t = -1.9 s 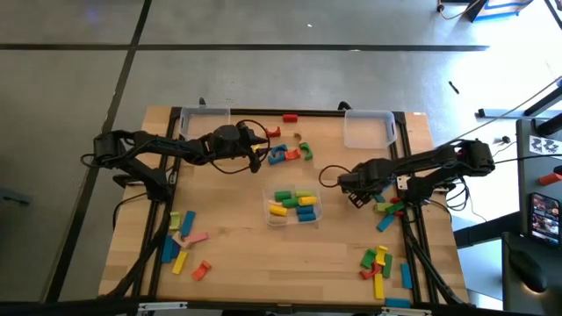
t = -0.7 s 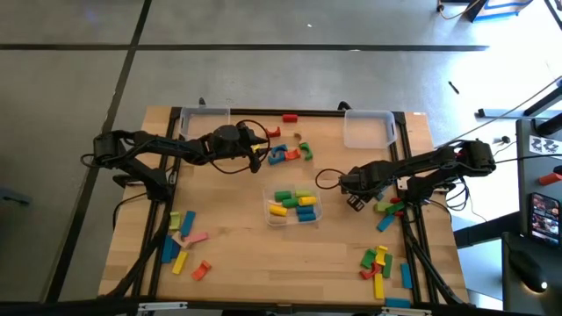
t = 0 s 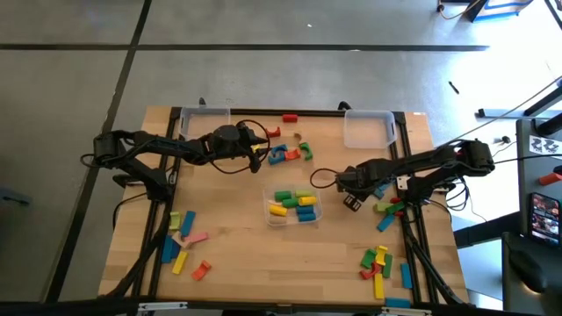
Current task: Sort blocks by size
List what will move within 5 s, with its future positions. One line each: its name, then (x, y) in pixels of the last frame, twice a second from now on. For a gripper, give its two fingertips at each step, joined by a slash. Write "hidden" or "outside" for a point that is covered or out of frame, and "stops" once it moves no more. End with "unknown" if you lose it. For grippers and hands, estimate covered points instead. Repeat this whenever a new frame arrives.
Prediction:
robot's right gripper: (358, 193)/(361, 190) (351, 175)/(354, 171) (353, 146)/(356, 142) (354, 133)/(358, 130) (352, 136)/(360, 129) (356, 159)/(364, 151) (362, 184)/(368, 174) (381, 210)/(384, 198) (380, 210)/(381, 198) (379, 212)/(381, 201) (377, 211)/(378, 203)

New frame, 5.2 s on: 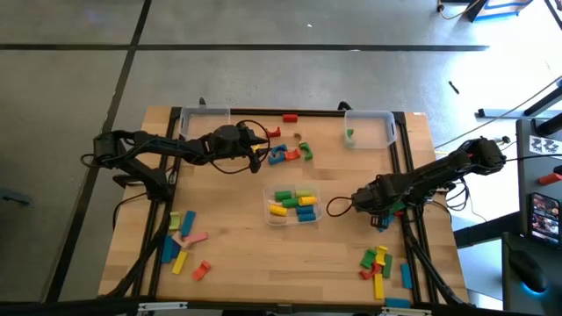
green rectangular block: (395, 208) (395, 208) (395, 208) (390, 208) (372, 208) stops
robot's right gripper: (377, 210)/(379, 203) (377, 213)/(380, 202) (379, 213)/(382, 205) (367, 212)/(369, 205) (353, 190)/(355, 182) (355, 152)/(360, 146) (360, 127)/(366, 123) (363, 126)/(369, 123) (361, 128)/(372, 122) (358, 134)/(368, 126) (354, 165)/(362, 154)

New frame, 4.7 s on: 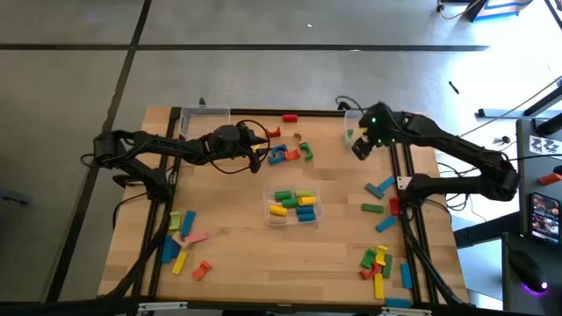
green arch block: (369, 258) (369, 258) (369, 258) (369, 258) (369, 258) (369, 258) (369, 258) (369, 258) hidden hidden (361, 237)
robot's right gripper: (355, 145)/(364, 137) (353, 175)/(360, 164) (354, 203)/(360, 190) (362, 228)/(367, 215) (367, 240)/(371, 227) (365, 252)/(370, 239) (369, 257)/(374, 245) (370, 258)/(373, 250) (372, 256)/(373, 255) (365, 256)/(366, 254) (359, 231)/(359, 229)

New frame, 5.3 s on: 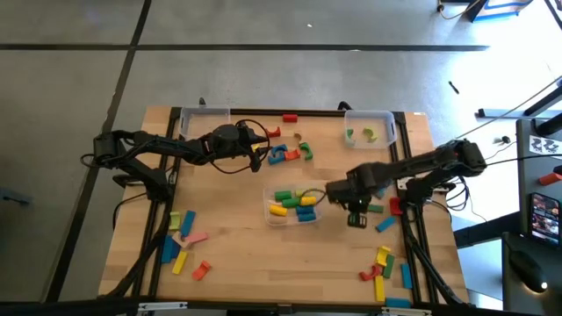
green arch block: (357, 216) hidden hidden hidden hidden hidden hidden hidden hidden (357, 125) hidden
robot's right gripper: (355, 208)/(355, 206) (357, 173)/(357, 170) (368, 137)/(369, 135) (365, 119)/(367, 117) (360, 114)/(365, 112) (350, 116)/(359, 110) (317, 130)/(324, 123) (305, 145)/(312, 138) (304, 149)/(310, 142) (304, 151)/(310, 145) (307, 149)/(307, 148)

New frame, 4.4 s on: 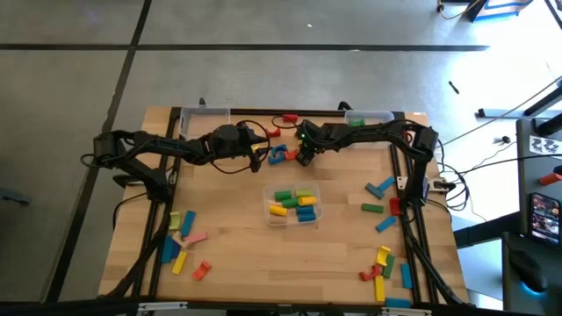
robot's right gripper: (304, 151)/(310, 144) (307, 149)/(308, 148) (307, 143)/(308, 142) (323, 128)/(324, 127) (347, 115)/(349, 114) (359, 124)/(361, 123) (357, 125)/(364, 121) (349, 114)/(358, 107) (347, 123)/(356, 116) (339, 130)/(346, 123) (339, 131)/(346, 124)

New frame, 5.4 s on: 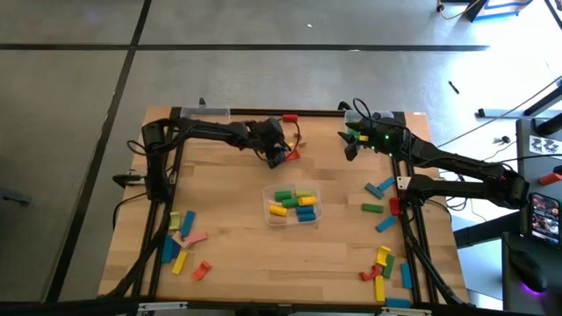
robot's left gripper: (275, 144)/(278, 151) (275, 147)/(278, 153) (275, 147)/(277, 153) (274, 148)/(276, 153) (278, 147)/(280, 152) (285, 146)/(287, 152) (300, 157)/(301, 164) stops
robot's right gripper: (339, 132)/(346, 124) (339, 132)/(346, 124) (339, 132)/(346, 125) (339, 132)/(346, 125) (339, 132)/(346, 125) (335, 138)/(341, 130) (321, 158)/(322, 147) (311, 167)/(312, 147) (306, 169)/(306, 150) (304, 167)/(304, 153) (304, 163)/(304, 156)

